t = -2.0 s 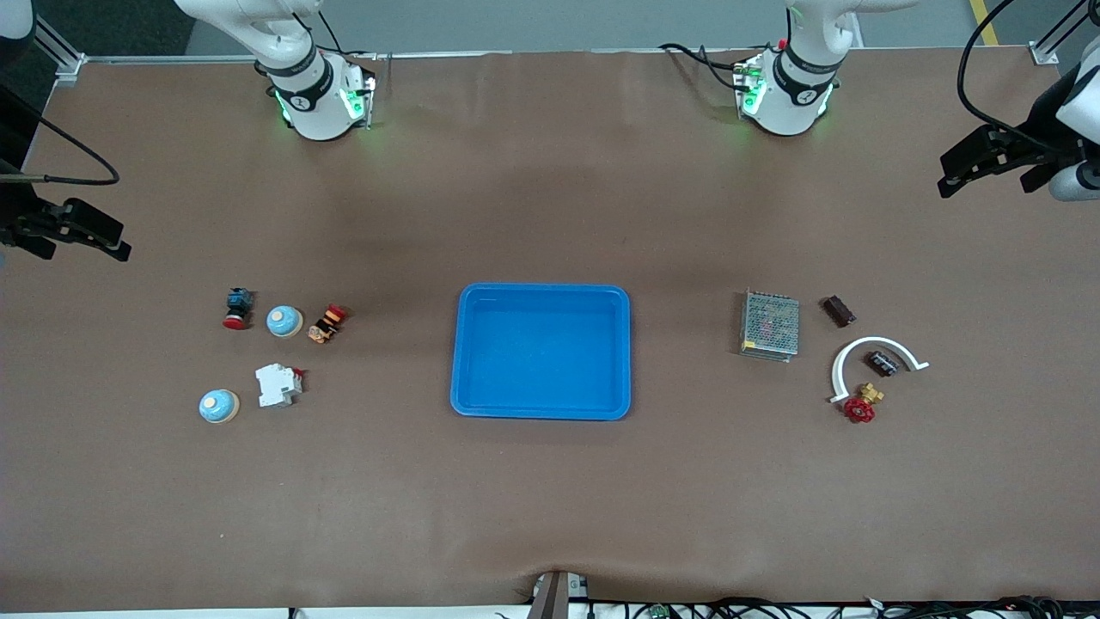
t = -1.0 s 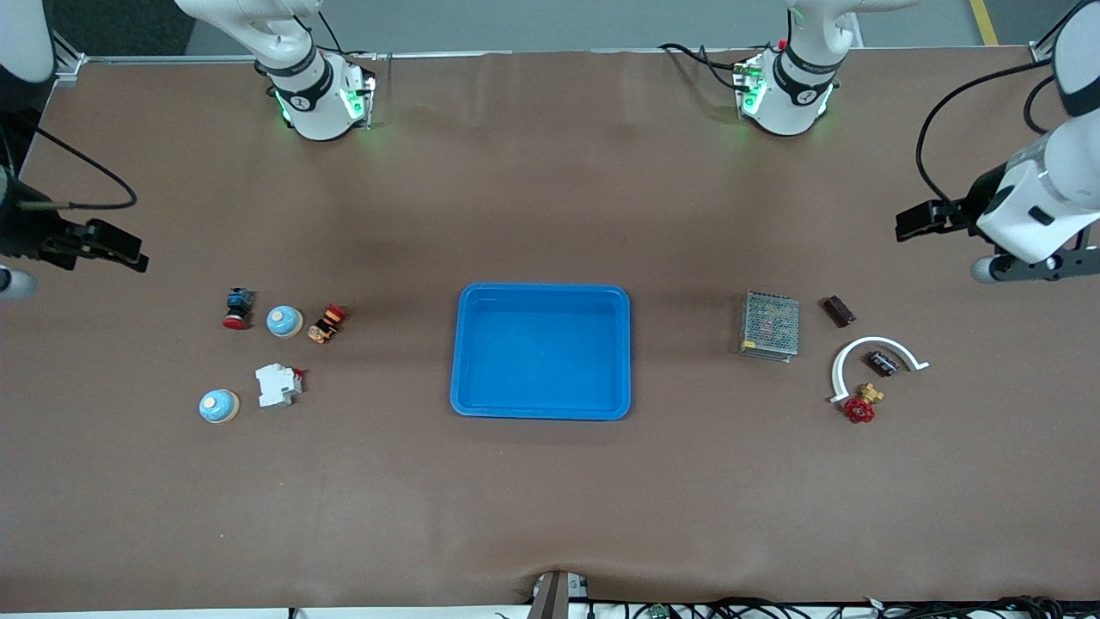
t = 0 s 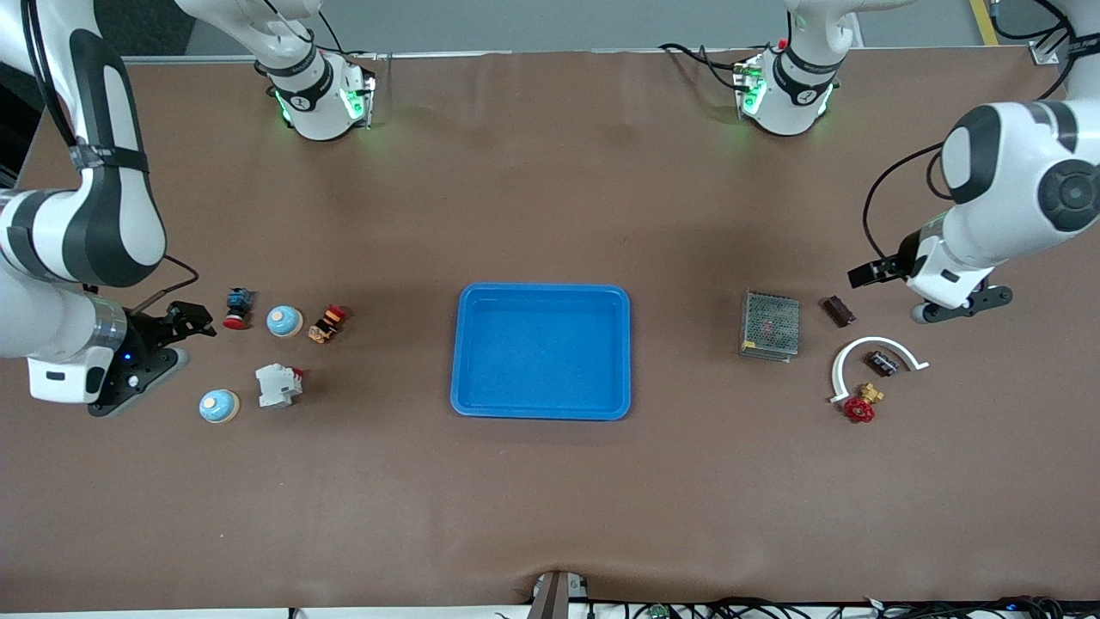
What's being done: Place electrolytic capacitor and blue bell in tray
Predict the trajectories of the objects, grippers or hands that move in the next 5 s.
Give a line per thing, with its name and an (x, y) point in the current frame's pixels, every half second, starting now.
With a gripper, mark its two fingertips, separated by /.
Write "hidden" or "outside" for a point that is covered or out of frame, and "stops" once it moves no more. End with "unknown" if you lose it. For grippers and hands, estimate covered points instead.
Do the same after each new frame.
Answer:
blue bell: (218, 406) (218, 406) (218, 406) (218, 406) (219, 406) (221, 405) (223, 403) (223, 404) (217, 412) (272, 393) (368, 355)
robot's left gripper: (853, 283)/(901, 270) (842, 296)/(879, 280) (833, 315)/(860, 299) (826, 317)/(844, 306) (825, 321)/(837, 314) (783, 316)/(796, 309) (706, 311)/(718, 302) (631, 306)/(641, 296) (582, 312)/(591, 301) (578, 316)/(586, 304) (584, 323)/(592, 311)
robot's right gripper: (164, 368)/(210, 333) (171, 401)/(203, 356) (186, 417)/(211, 373) (191, 425)/(217, 382) (198, 425)/(222, 383) (210, 422)/(233, 380) (214, 420)/(235, 382) (216, 419)/(232, 390) (209, 427)/(228, 397) (253, 409)/(282, 383) (350, 362)/(386, 349)

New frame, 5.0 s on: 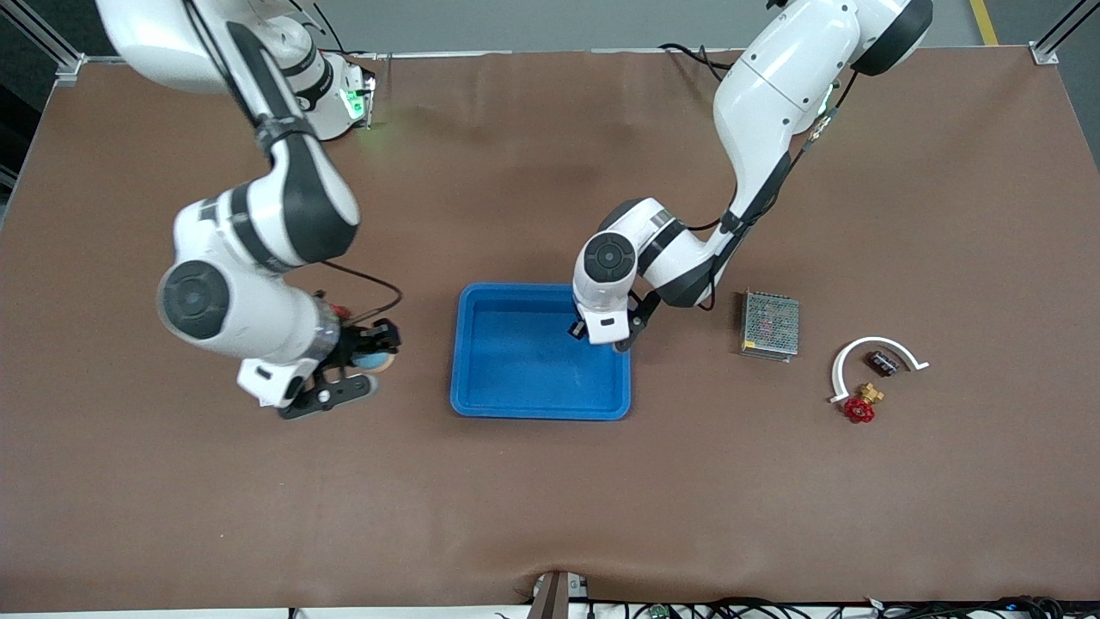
blue bell: (371, 354) (457, 340) (485, 328) (498, 322) stops
robot's left gripper: (584, 324)/(593, 312) (584, 348)/(608, 312) (660, 367)/(689, 328) (750, 386)/(778, 346) (836, 390)/(869, 355) (879, 385)/(916, 353) (894, 373)/(934, 347) (880, 365)/(910, 346) (874, 368)/(903, 349) (868, 367)/(893, 352) (870, 363)/(886, 355)
robot's right gripper: (354, 361)/(390, 348) (441, 334)/(478, 327) (479, 322)/(512, 317) (489, 316)/(520, 310) (486, 323)/(516, 319) (488, 324)/(517, 320) (487, 322)/(529, 314) (464, 291)/(512, 281) (360, 292)/(411, 269) (242, 331)/(284, 292) (225, 347)/(258, 306)

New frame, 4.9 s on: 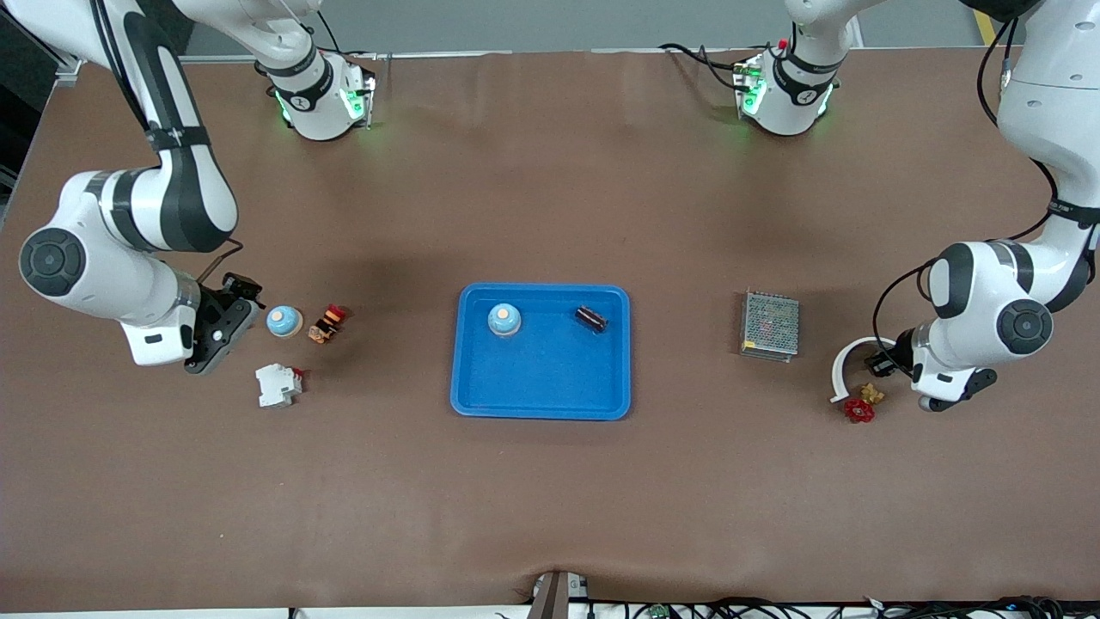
black striped electrolytic capacitor: (882, 363) hidden hidden hidden hidden hidden hidden hidden hidden hidden (600, 382)
robot's left gripper: (870, 364)/(887, 354) (875, 374)/(889, 367) (864, 393)/(879, 386) (816, 392)/(832, 385) (739, 383)/(756, 377) (639, 351)/(656, 345) (606, 337)/(621, 330) (582, 349)/(596, 341) (589, 380)/(601, 370) (581, 392)/(611, 366) (645, 406)/(688, 379)
robot's right gripper: (225, 348)/(259, 306) (246, 342)/(278, 305) (257, 338)/(287, 302) (253, 339)/(282, 305) (260, 339)/(289, 305) (266, 341)/(294, 307) (268, 340)/(295, 307) (273, 338)/(292, 315) (272, 339)/(291, 316) (262, 340)/(281, 314) (243, 350)/(270, 323)

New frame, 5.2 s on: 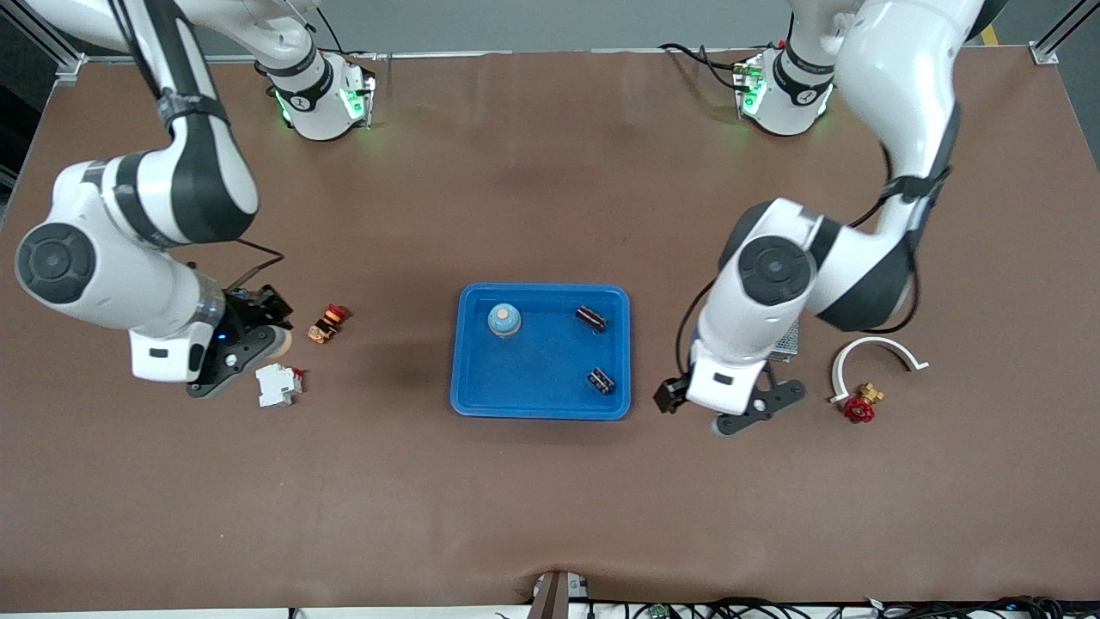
blue bell: (270, 340) (350, 350) (431, 360) (474, 371) (492, 368) (498, 364) stops
robot's left gripper: (674, 408)/(722, 384) (766, 390)/(827, 372) (844, 322)/(915, 309) (891, 282)/(966, 280) (918, 244)/(995, 244) (937, 234)/(1015, 231) (943, 226)/(1021, 221) (943, 214)/(1021, 210) (930, 213)/(1008, 210) stops
robot's right gripper: (257, 350)/(288, 325) (366, 346)/(400, 332) (421, 358)/(454, 350) (458, 369)/(490, 362) (479, 366)/(510, 358) (482, 364)/(511, 357) (485, 363)/(514, 355) (486, 363)/(515, 356) (481, 364)/(521, 354) (478, 358)/(522, 347) (453, 319)/(502, 306)

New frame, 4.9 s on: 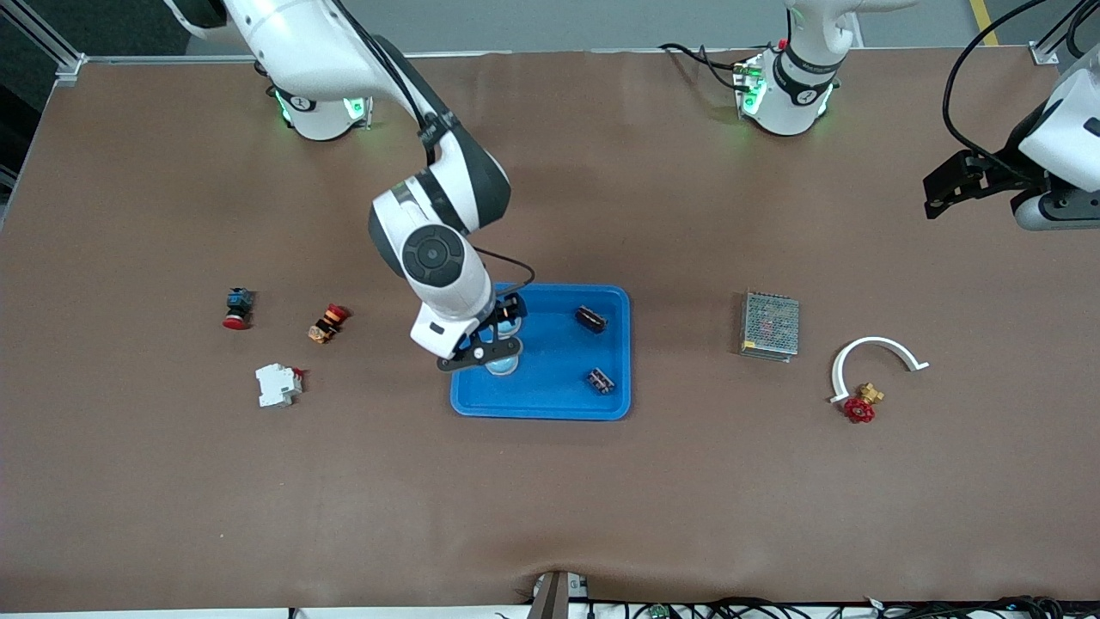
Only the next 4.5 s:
robot's right gripper: (461, 332)/(509, 319) (411, 283)/(465, 270) (316, 244)/(379, 233) (185, 235)/(251, 227) (126, 230)/(190, 229) (76, 259)/(144, 262) (58, 283)/(129, 282) (43, 259)/(115, 260) stops

